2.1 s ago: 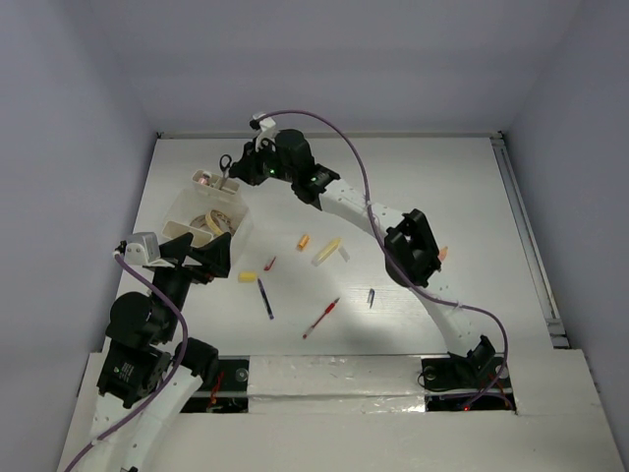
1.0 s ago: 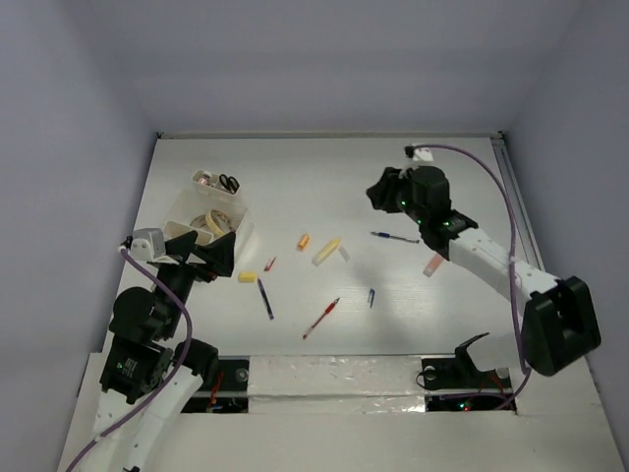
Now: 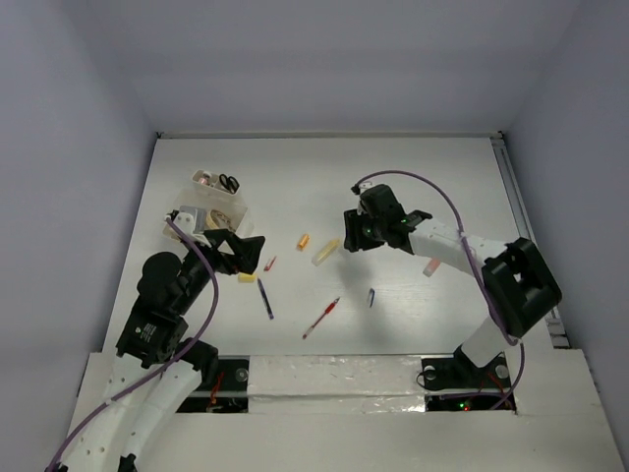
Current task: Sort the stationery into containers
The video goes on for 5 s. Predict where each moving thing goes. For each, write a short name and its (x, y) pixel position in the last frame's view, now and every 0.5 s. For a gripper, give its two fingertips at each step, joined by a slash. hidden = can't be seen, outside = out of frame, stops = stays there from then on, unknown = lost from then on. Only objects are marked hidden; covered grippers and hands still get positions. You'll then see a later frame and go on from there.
blue ballpoint pen: hidden hidden (395, 237) (396, 236) (391, 240) (324, 234) (300, 232) (292, 235) (275, 223) (265, 226) (262, 227)
robot's left gripper: (228, 229)/(263, 236) (229, 229)/(263, 236) (231, 230)/(265, 237) (232, 230)/(266, 236) (232, 229)/(266, 236) (275, 238)/(298, 247) (289, 238)/(306, 245) (299, 240)/(300, 241) (282, 226)/(284, 227) (269, 231)/(271, 232) (269, 232)/(271, 233)
robot's right gripper: (347, 244)/(360, 241) (346, 245)/(358, 241) (386, 231)/(403, 226) (377, 236)/(390, 229) (382, 229)/(382, 229) (322, 211)/(322, 211) (296, 218)/(296, 218) (287, 220)/(287, 220) (305, 224)/(316, 219) (366, 282)/(388, 281) (370, 290)/(383, 289)

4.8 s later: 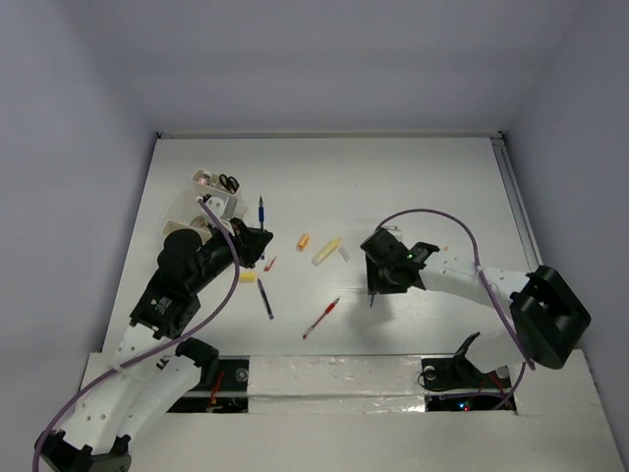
blue ballpoint pen: (261, 227) (262, 227) (262, 227) (264, 228) (274, 232) (283, 234) (282, 232) (282, 232) (280, 231) (278, 229) (276, 229)
blue pen cap: (371, 297) (371, 297) (371, 297) (371, 295) (341, 246) (301, 193) (288, 193) (284, 187) (283, 186) (281, 187) (279, 190)
robot's left gripper: (269, 232)/(271, 233) (269, 232)/(271, 233) (269, 232)/(272, 233) (270, 232)/(272, 233) (283, 239)/(284, 240) (291, 239)/(292, 241) (290, 238)/(291, 239) (288, 237)/(290, 238) (288, 238)/(290, 239) (285, 236)/(287, 237) (283, 235)/(285, 236)
robot's right gripper: (372, 289)/(387, 289) (367, 290)/(376, 289) (364, 291)/(375, 290) (368, 293)/(369, 293) (345, 243)/(345, 243) (301, 185)/(301, 185) (291, 183)/(291, 183) (288, 181)/(288, 181) (286, 174)/(286, 174) (285, 179)/(285, 179) (282, 182)/(282, 182)

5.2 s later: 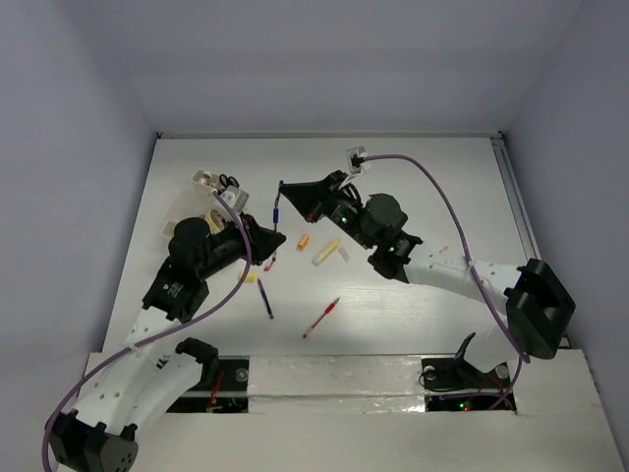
blue pen cap: (279, 192) (278, 194) (278, 192) (278, 189) (276, 192) (272, 195) (268, 198) (270, 199) (273, 202) stops
robot's right gripper: (282, 184)/(282, 184) (281, 187)/(281, 187) (281, 185)/(281, 185) (281, 182)/(281, 182) (279, 187)/(279, 187) (277, 198)/(277, 198) (279, 227)/(279, 227) (278, 213)/(296, 202) (260, 186)/(280, 178) (267, 190)/(270, 189) (264, 197)/(266, 196)

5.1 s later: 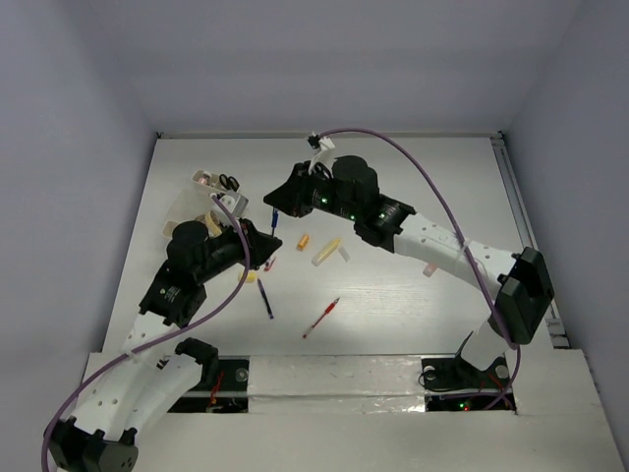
blue ballpoint pen: (272, 231) (271, 235) (274, 244) (272, 244) (269, 247) (270, 244) (253, 233) (223, 221) (194, 208) hidden hidden
blue pen cap: (276, 206) (276, 209) (281, 218) (276, 217) (275, 220) (277, 218) hidden hidden hidden hidden hidden
robot's left gripper: (278, 238)/(279, 239) (275, 242)/(277, 243) (277, 251)/(279, 252) (278, 250)/(279, 251) (269, 251)/(271, 252) (261, 237)/(270, 241) (208, 221)/(245, 230) (169, 199)/(209, 212) (192, 197)/(231, 209) stops
robot's right gripper: (264, 199)/(266, 199) (264, 206)/(266, 205) (270, 215)/(271, 215) (264, 215)/(265, 214) (261, 221)/(262, 221) (264, 215)/(266, 214) (246, 181)/(248, 181) (187, 182)/(189, 181) (184, 187)/(186, 186) (181, 197)/(184, 196) (182, 207)/(204, 192)

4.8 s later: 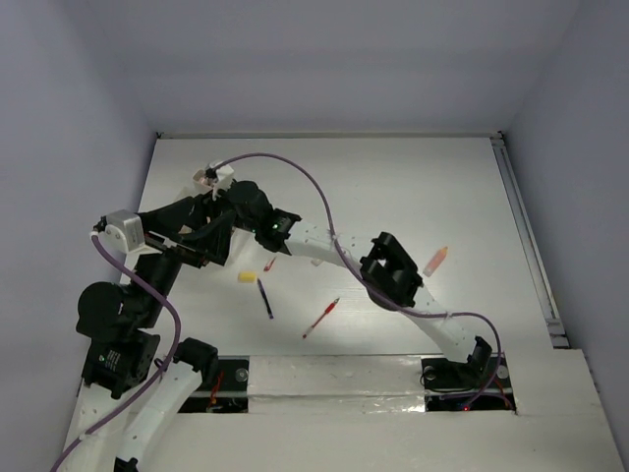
dark purple pen: (265, 299) (265, 299) (265, 299) (265, 299) (265, 299) (280, 299) (295, 299) (286, 254) (282, 225) (275, 228) (267, 226)
robot's left gripper: (194, 196)/(234, 208) (196, 196)/(235, 208) (196, 197)/(235, 206) (200, 210)/(239, 214) (192, 215)/(231, 217) (194, 215)/(234, 217) (220, 213)/(257, 222) (250, 227)/(275, 239) (277, 239)/(287, 244) (284, 237)/(285, 238) (274, 235)/(276, 236)
robot's right gripper: (184, 217)/(198, 208) (194, 197)/(217, 177) (237, 241)/(238, 240) (261, 276)/(273, 268) (257, 292)/(269, 284) (267, 284)/(269, 282) (286, 285)/(287, 284) (283, 211)/(284, 211) (277, 207)/(277, 207) (270, 213)/(271, 212) (277, 222)/(283, 218)

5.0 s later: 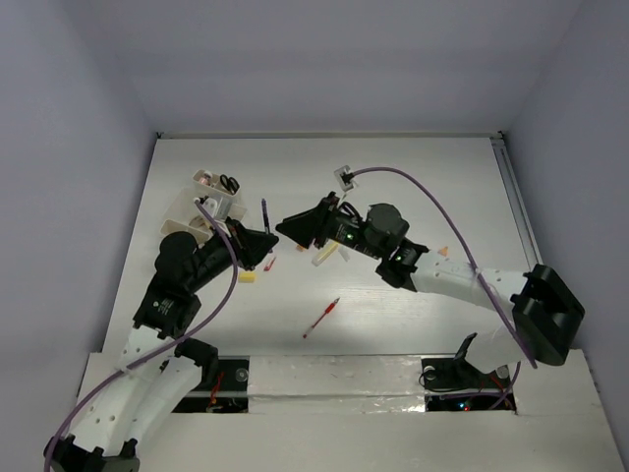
clear plastic cap: (344, 254) (344, 254) (344, 254) (344, 254) (344, 254) (344, 254) (344, 254) (344, 254) (343, 232) (326, 204) (289, 191)
robot's right gripper: (277, 222)/(284, 218) (322, 237)/(329, 234) (341, 248)/(351, 245) (337, 244)/(349, 240) (336, 247)/(349, 242) (339, 253)/(352, 248) (340, 252)/(352, 247) (343, 247)/(346, 245) (351, 249)/(354, 247) (327, 173)/(330, 172) (289, 178)/(292, 177)

